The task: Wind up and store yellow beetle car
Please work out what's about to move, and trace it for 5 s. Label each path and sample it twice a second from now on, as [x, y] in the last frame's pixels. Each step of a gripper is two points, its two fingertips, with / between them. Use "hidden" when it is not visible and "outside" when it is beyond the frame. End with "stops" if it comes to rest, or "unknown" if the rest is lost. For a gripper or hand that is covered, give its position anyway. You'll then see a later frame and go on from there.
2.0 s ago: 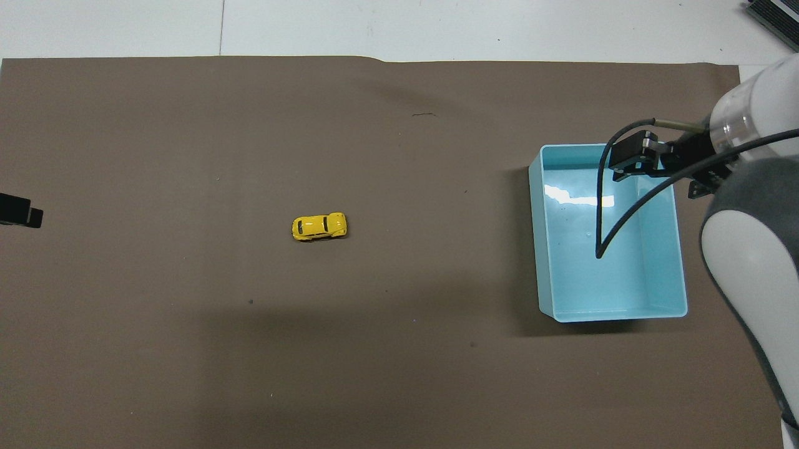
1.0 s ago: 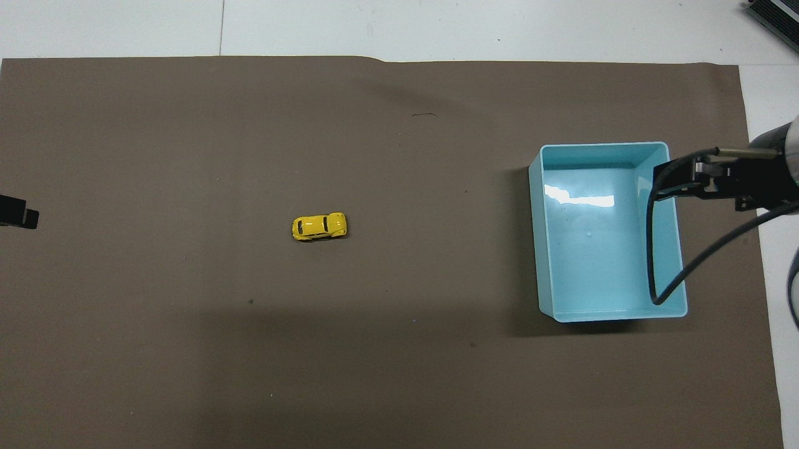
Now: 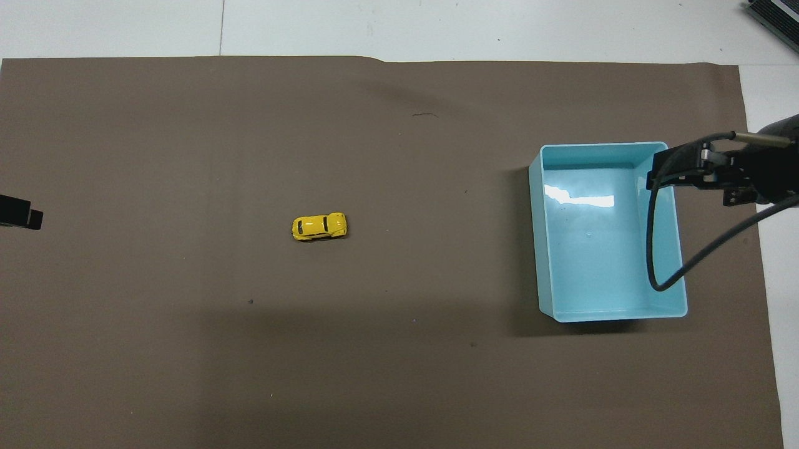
yellow beetle toy car: [320, 226] [320, 226] [320, 226] [320, 226] [320, 226] [320, 226] [320, 226] [320, 226] [319, 226] [303, 225] [270, 222]
robot's left gripper: [30, 220]/outside [40, 225]/outside [73, 239]/[13, 206] [110, 240]/[71, 193] [161, 226]/[142, 174] [257, 217]/[248, 169] [305, 234]/[301, 189] [318, 245]/[311, 202] [323, 235]/[318, 217] [303, 235]/[300, 216] [268, 229]/[266, 211]
robot's right gripper: [724, 196]/[651, 182] [740, 185]/[668, 169] outside/[746, 178] outside/[743, 188] [793, 192]/[718, 190] [783, 199]/[708, 198] [791, 199]/[716, 197] stops

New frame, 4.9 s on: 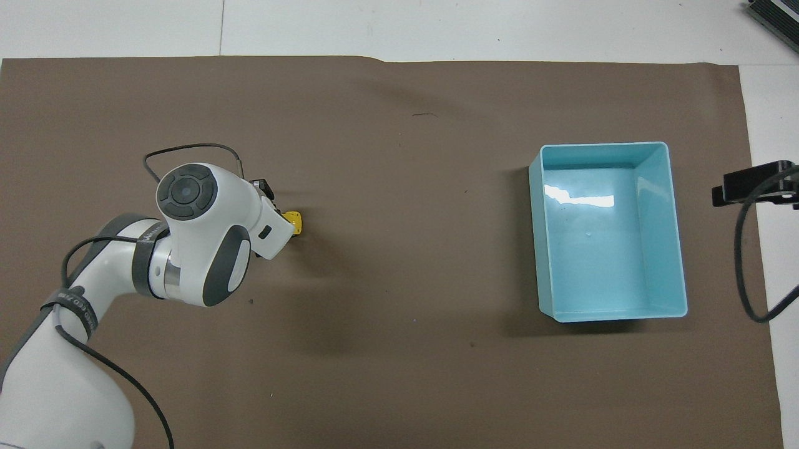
yellow beetle toy car: [276, 223] [246, 218] [264, 217] [368, 213] [467, 205] [500, 204] stops
robot's left gripper: [275, 231]/[273, 212] [241, 224]/[240, 205] [232, 228]/[229, 192] [199, 207]/[171, 166] [136, 177]/[80, 161] [104, 175]/[38, 171] [89, 179]/[20, 177] [88, 186]/[20, 185] [85, 187]/[16, 186] [89, 187]/[20, 186] [77, 208]/[6, 207]
robot's right gripper: [794, 200]/[719, 197] [794, 200]/[719, 197] [794, 200]/[719, 197] [794, 200]/[719, 197] [794, 200]/[719, 197] [793, 201]/[718, 198] [746, 211]/[673, 225] [705, 206]/[656, 256] [645, 196]/[623, 261] [585, 201]/[576, 262] [546, 200]/[540, 254]

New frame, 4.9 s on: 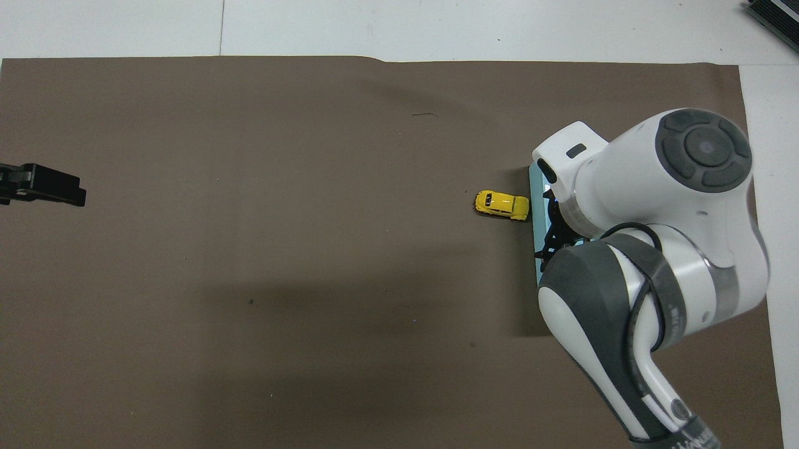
yellow beetle toy car: [502, 205] [502, 205] [502, 205] [502, 205] [504, 214] [486, 205] [505, 202] [559, 214] [602, 226] [590, 236] [587, 239]
robot's left gripper: [76, 198]/[4, 197] [75, 214]/[1, 219] [67, 214]/outside stops
robot's right gripper: [548, 199]/[541, 253] [537, 196]/[537, 246] [519, 189]/[520, 235] [505, 190]/[506, 233] [502, 201]/[503, 226] [483, 192]/[483, 214] [509, 189]/[508, 212] [578, 192]/[576, 216] [600, 215]/[600, 238] [589, 226]/[588, 247] [587, 228]/[587, 249]

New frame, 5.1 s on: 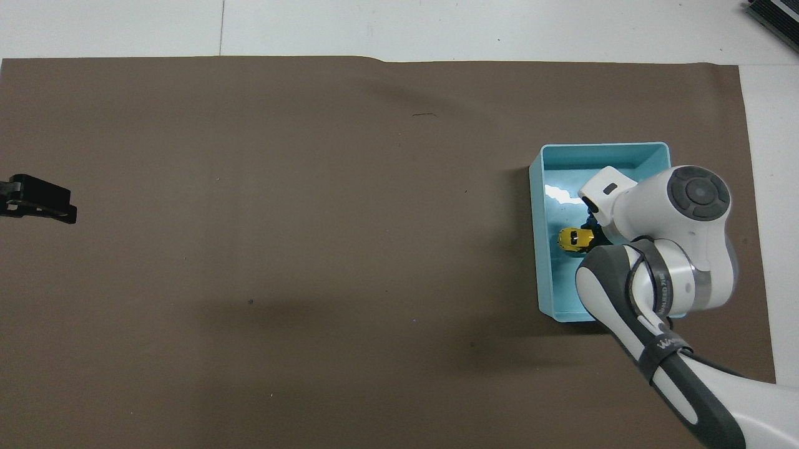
robot's right gripper: [585, 228]/[585, 249] [585, 229]/[585, 250] [585, 216]/[585, 259] [596, 198]/[596, 244] [619, 178]/[617, 228] [661, 166]/[640, 219] [709, 172]/[662, 216] [731, 186]/[667, 202] [745, 205]/[679, 215] [751, 206]/[685, 215] [781, 207]/[708, 217]

